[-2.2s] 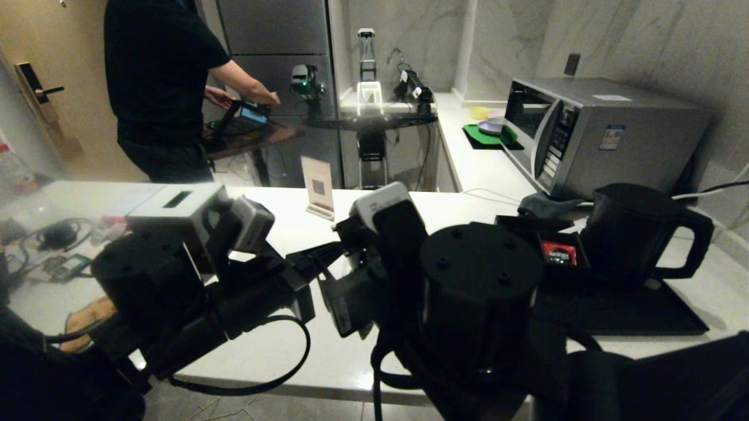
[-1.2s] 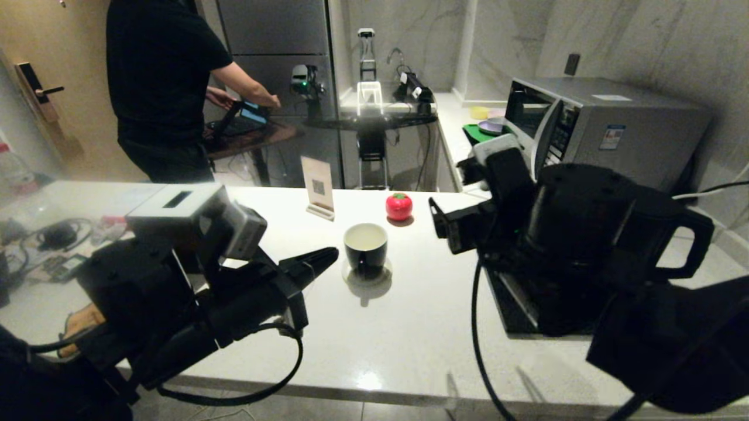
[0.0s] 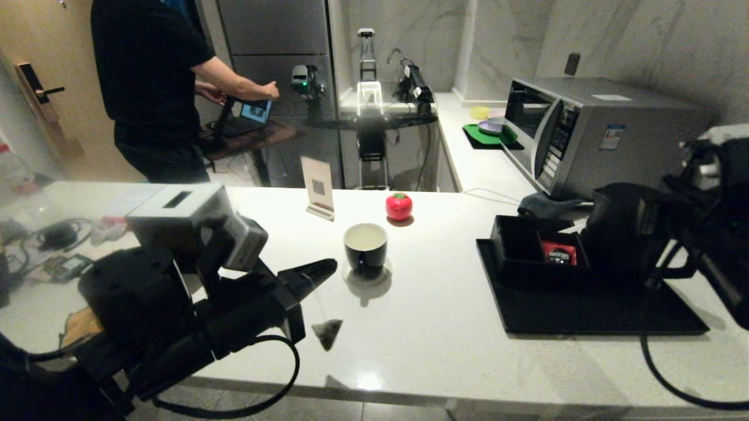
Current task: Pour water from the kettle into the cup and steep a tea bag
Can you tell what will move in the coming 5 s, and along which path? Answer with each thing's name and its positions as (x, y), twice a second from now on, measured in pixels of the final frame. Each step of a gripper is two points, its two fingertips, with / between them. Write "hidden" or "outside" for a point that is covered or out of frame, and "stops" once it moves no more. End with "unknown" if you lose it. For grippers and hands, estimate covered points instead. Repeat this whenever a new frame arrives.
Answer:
pyramid tea bag: (328, 333) (320, 334) (335, 340) (338, 354) (314, 351) (310, 339) (320, 351) (306, 355) (320, 298) (345, 256) (338, 236)
robot's left gripper: (333, 263)/(334, 263) (333, 268)/(334, 269) (334, 269)/(335, 270) (332, 273)/(334, 274) (332, 273)/(333, 273) (326, 269)/(327, 270) (322, 267)/(323, 268) (317, 270)/(318, 271) (326, 222)/(328, 223) (340, 186)/(341, 187) (334, 159)/(335, 159)
robot's right gripper: (665, 183)/(667, 183) outside outside outside outside outside stops

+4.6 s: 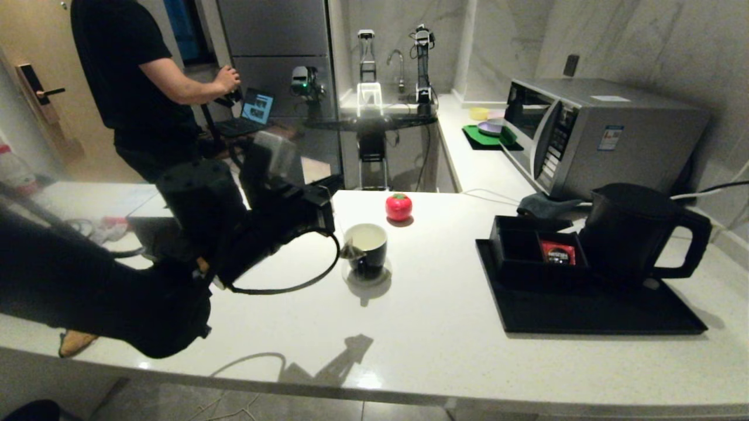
pyramid tea bag: (350, 250) (335, 233) (336, 219) (358, 231) (363, 237) (366, 244) (367, 249) (367, 245) (368, 231) (368, 229) (370, 240)
robot's left gripper: (338, 179)/(340, 179) (335, 159)/(336, 159) (349, 158)/(350, 158) (360, 172)/(361, 173) (366, 184)/(368, 184) (370, 191)/(371, 191) (375, 200)/(376, 201) (371, 192)/(373, 192) (371, 168)/(372, 168) (371, 163)/(372, 164) (376, 183)/(377, 183)

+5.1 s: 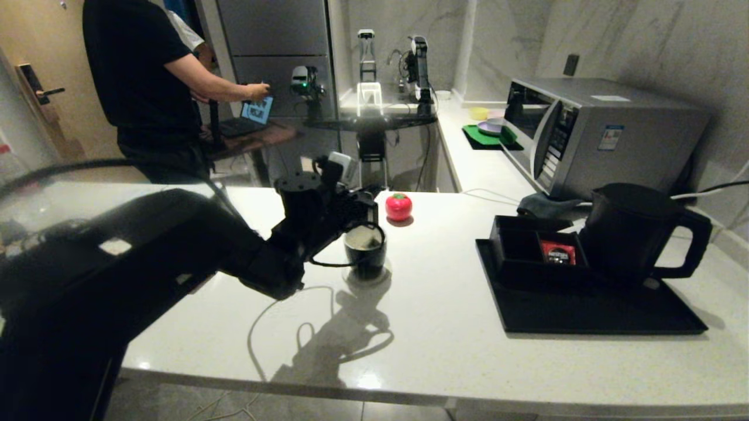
pyramid tea bag: (371, 243) hidden hidden (372, 241) (373, 222) (373, 232) (372, 241) (371, 248) hidden hidden hidden
robot's left gripper: (377, 187)/(378, 187) (381, 200)/(381, 200) (382, 201)/(383, 202) (380, 182)/(381, 182) (379, 159)/(380, 159) (379, 168)/(381, 168) (379, 182)/(380, 183) (380, 197)/(381, 197) (381, 202)/(382, 202) (382, 193)/(383, 193) (380, 176)/(381, 176)

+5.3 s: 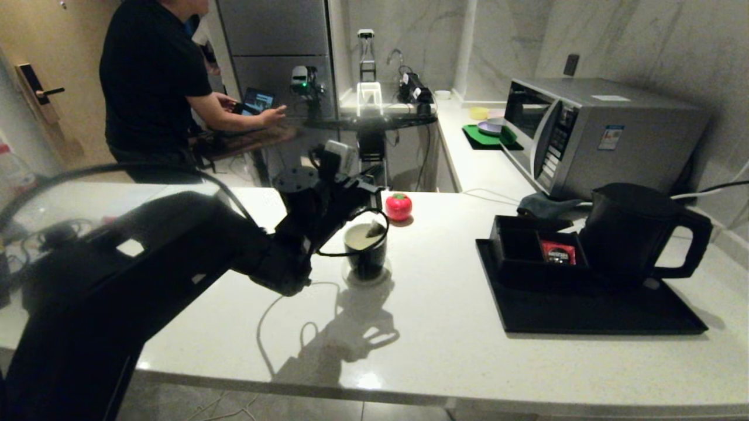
pyramid tea bag: (374, 230) (372, 223) (366, 215) (341, 206) (311, 201) (295, 197) (269, 191) (220, 186) (196, 191) (169, 195) (161, 202)
robot's left gripper: (379, 167)/(380, 167) (375, 156)/(376, 157) (367, 146)/(368, 146) (345, 137)/(346, 137) (306, 125)/(307, 125) (282, 121)/(283, 121) (256, 115)/(258, 115) (216, 108)/(218, 108) (188, 118)/(189, 118) (148, 125)/(150, 125) (141, 139)/(142, 139)

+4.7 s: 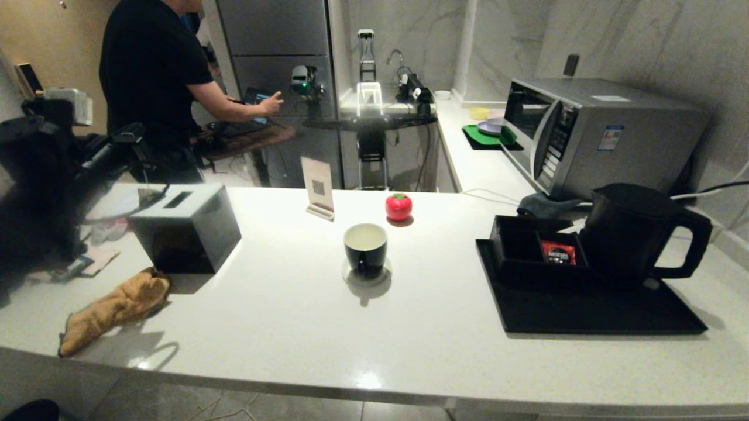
pyramid tea bag: (147, 195) (166, 204) (167, 196) (162, 193) (166, 194) (172, 196) stops
robot's left gripper: (141, 130)/(143, 130) (144, 143)/(145, 143) (141, 133)/(143, 133) (141, 129)/(142, 129) (151, 124)/(152, 124) (156, 135)/(157, 135) (159, 143)/(160, 143) (163, 144)/(165, 144) (171, 143)/(172, 143) (177, 151)/(179, 151) (181, 152)/(182, 152)

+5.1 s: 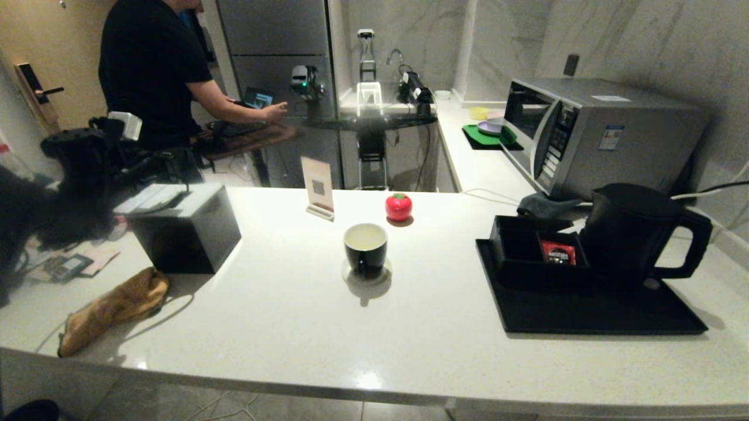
robot's left gripper: (180, 151)/(181, 151) (176, 140)/(177, 140) (179, 155)/(180, 155) (177, 153)/(178, 153) (176, 154)/(177, 154) (170, 165)/(185, 165) (159, 163)/(193, 164) (147, 155)/(189, 157) (137, 133)/(183, 136) (145, 132)/(173, 134) (166, 131)/(168, 131)

